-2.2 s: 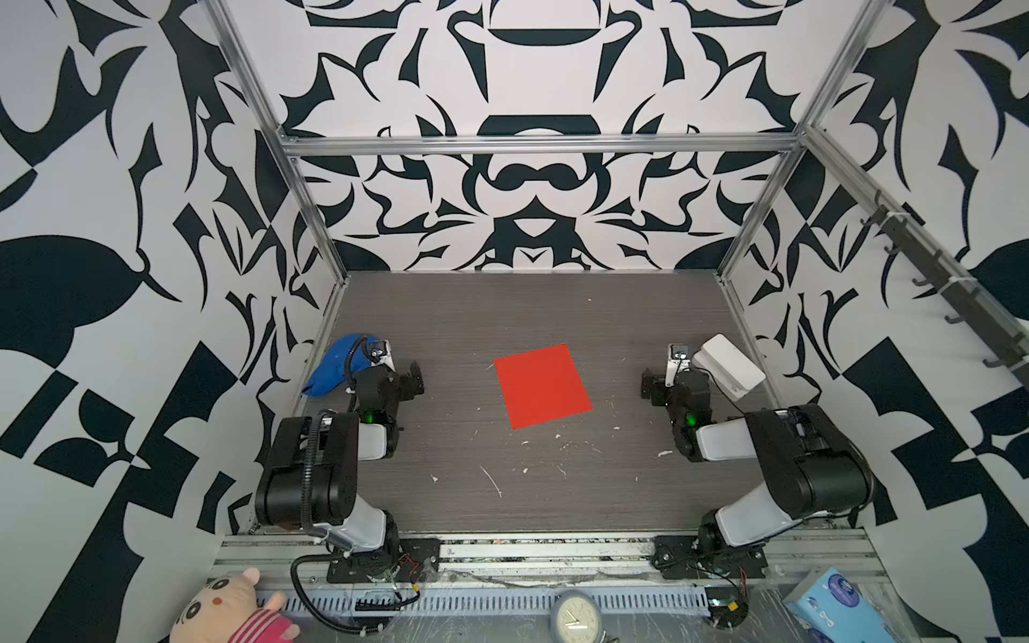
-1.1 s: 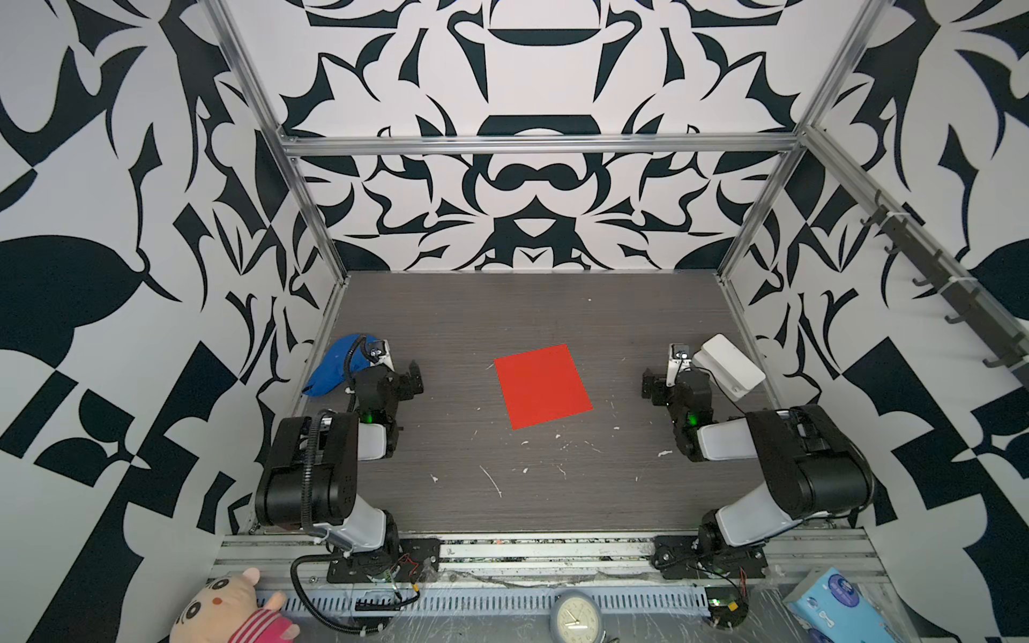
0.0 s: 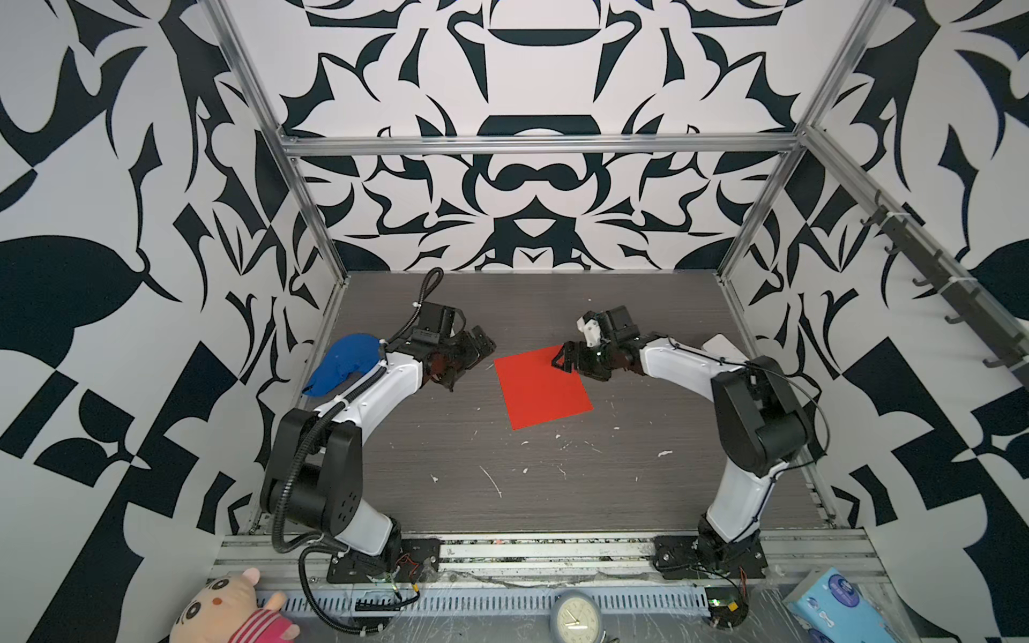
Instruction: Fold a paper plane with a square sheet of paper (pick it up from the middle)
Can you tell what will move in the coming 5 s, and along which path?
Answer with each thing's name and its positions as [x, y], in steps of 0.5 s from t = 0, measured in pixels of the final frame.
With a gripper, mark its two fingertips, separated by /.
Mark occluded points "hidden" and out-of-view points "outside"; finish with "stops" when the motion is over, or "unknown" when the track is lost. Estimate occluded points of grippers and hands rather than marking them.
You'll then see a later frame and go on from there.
red square paper: [543, 386] [539, 387] [513, 395] [513, 395] [513, 395] [513, 395] [511, 395] [522, 388] [540, 375] [541, 388] [539, 388]
robot's left gripper: [464, 369]/[493, 345] [470, 380]/[498, 356] [482, 386]/[516, 368] [492, 393]/[529, 387] [490, 399]/[528, 395] [492, 401]/[526, 397] [493, 400]/[520, 395] [510, 392]/[519, 389] [535, 374]/[541, 371] [528, 392]/[537, 387] [517, 398]/[535, 388]
robot's right gripper: [554, 362]/[578, 369] [541, 376]/[562, 383] [529, 380]/[548, 389] [566, 371]/[588, 382] [570, 368]/[592, 379] [571, 368]/[592, 379] [570, 370]/[592, 381] [569, 372]/[591, 383] [568, 363]/[590, 372] [552, 377]/[559, 380] [547, 386]/[553, 388]

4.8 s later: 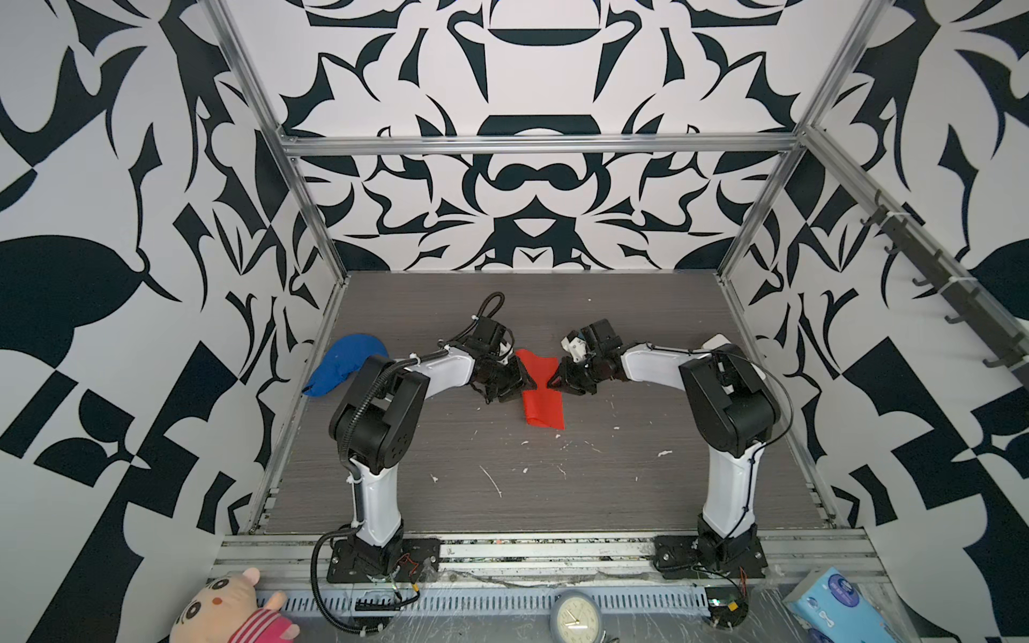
red square paper: [542, 389] [535, 388] [525, 389] stops
robot's left gripper: [525, 394]/[536, 387] [506, 396]/[529, 384] [506, 391]/[527, 381] [501, 398]/[518, 392] stops
robot's right gripper: [548, 385]/[553, 388] [544, 382]/[549, 384] [537, 379]/[541, 382] [534, 380]/[538, 383] [531, 378]/[541, 382] [527, 379]/[537, 384] [525, 383]/[531, 386] stops

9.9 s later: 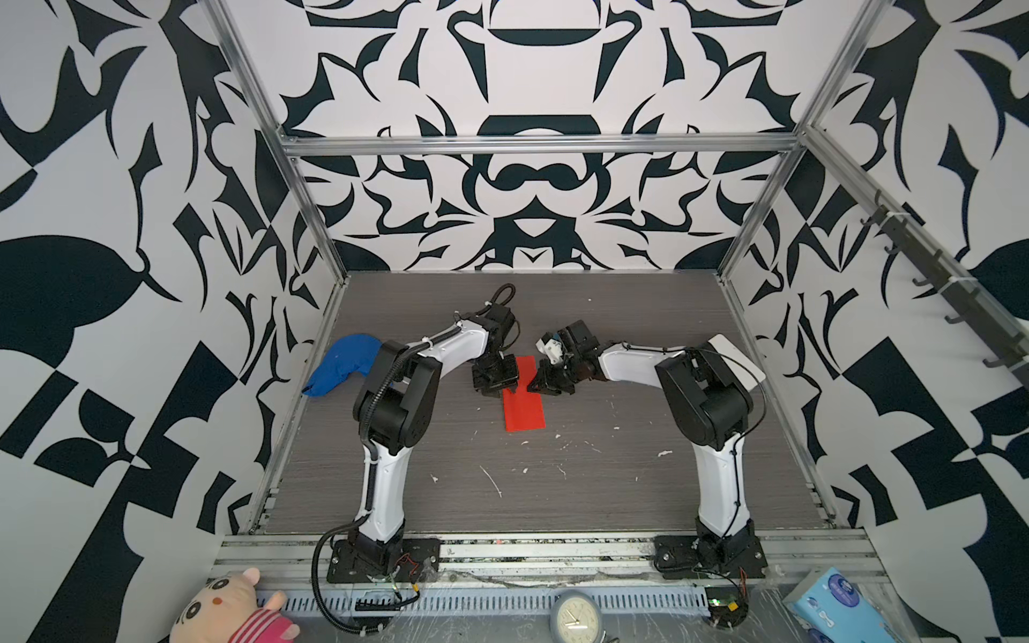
robot's left gripper: [498, 396]/[513, 392] [509, 371]/[521, 366] [517, 382]/[519, 381] [509, 388]/[510, 388] [503, 387]/[504, 387] [514, 383]/[516, 382] [515, 394]/[517, 393] [508, 398]/[509, 398] [494, 397]/[495, 396] [509, 408]/[511, 407] [497, 420]/[499, 418]

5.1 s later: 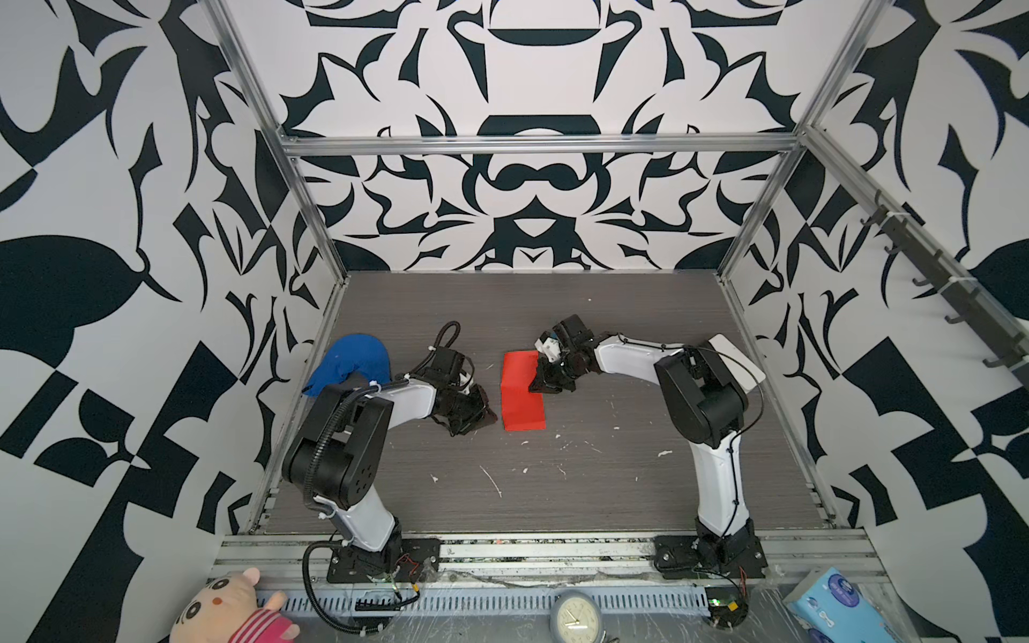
robot's left gripper: [496, 421]/[497, 419] [507, 420]/[509, 419] [494, 431]/[496, 430] [510, 396]/[510, 395] stops
robot's right gripper: [533, 391]/[533, 391] [533, 391]/[533, 391] [533, 391]/[533, 391] [532, 391]/[532, 391] [532, 390]/[532, 390] [523, 386]/[523, 386] [508, 372]/[508, 372] [505, 374]/[505, 374] [510, 368]/[510, 368] [529, 373]/[529, 373] [530, 378]/[530, 378]

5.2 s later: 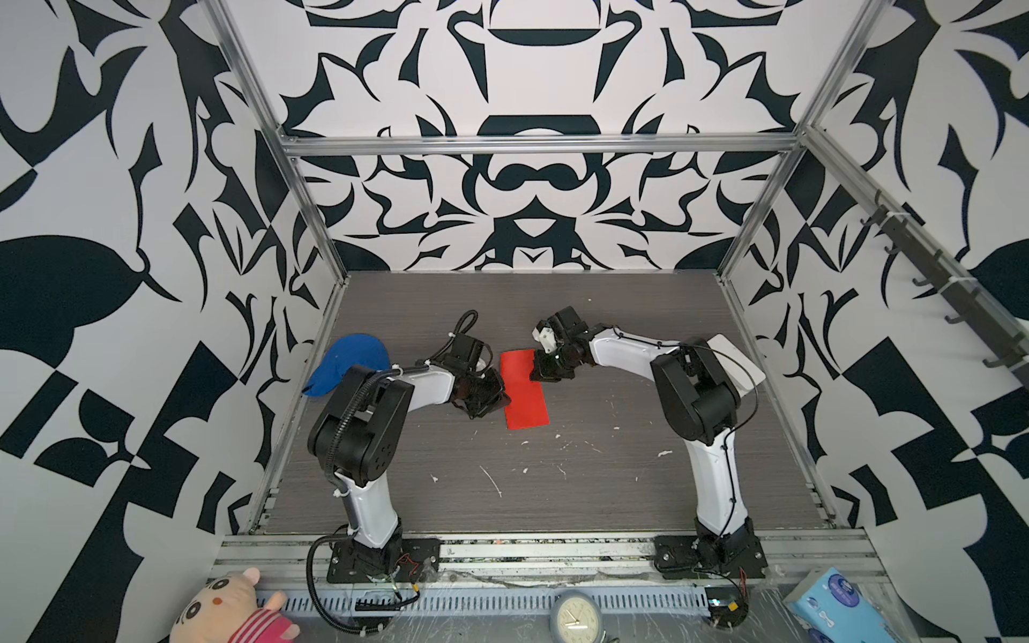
robot's left gripper: [509, 402]/[511, 401] [499, 355]/[501, 353] [507, 364]/[508, 363] [506, 371]/[507, 370] [505, 371]/[505, 371] [504, 372]/[504, 371] [504, 372]/[504, 371] [495, 382]/[496, 382] [495, 383]/[496, 382] [496, 378]/[498, 377] [494, 387]/[495, 387]
robot's right gripper: [532, 377]/[532, 377] [533, 378]/[533, 378] [533, 378]/[533, 378] [533, 378]/[533, 378] [532, 378]/[532, 378] [526, 381]/[526, 381] [509, 406]/[509, 406] [516, 408]/[516, 408] [506, 405]/[506, 405] stops

